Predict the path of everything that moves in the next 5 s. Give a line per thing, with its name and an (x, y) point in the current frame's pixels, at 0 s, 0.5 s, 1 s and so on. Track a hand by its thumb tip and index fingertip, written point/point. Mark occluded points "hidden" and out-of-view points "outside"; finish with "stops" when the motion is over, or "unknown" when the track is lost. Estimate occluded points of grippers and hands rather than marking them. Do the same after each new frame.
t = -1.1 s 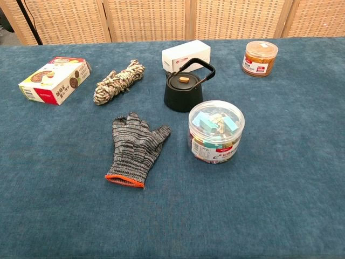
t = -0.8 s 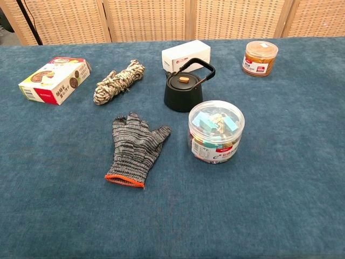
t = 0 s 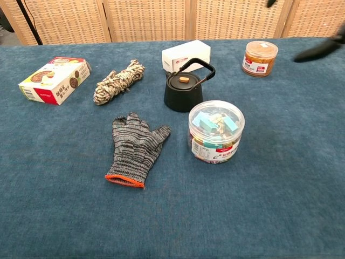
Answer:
black teapot lid with wooden knob: (183, 81) (183, 81) (183, 81) (183, 81) (183, 81) (183, 81) (183, 81) (183, 81) (183, 81) (180, 73) (174, 57)
robot hand: (295, 59)/(268, 6) (184, 59)/(178, 43) (168, 58)/(167, 50) (167, 73)/(164, 65) (170, 80)/(168, 73) (182, 79)/(180, 73) (187, 83)/(186, 75) (186, 83)/(185, 75) (183, 83)/(183, 76) (180, 74)/(180, 67) (173, 57)/(175, 49)

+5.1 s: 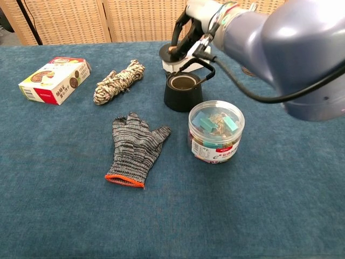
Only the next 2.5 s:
black teapot lid with wooden knob: (172, 54) (233, 59) (258, 91) (261, 99) stops
robot hand: (172, 54)/(174, 46) (233, 59)/(234, 50) (259, 79)/(255, 59) outside outside outside

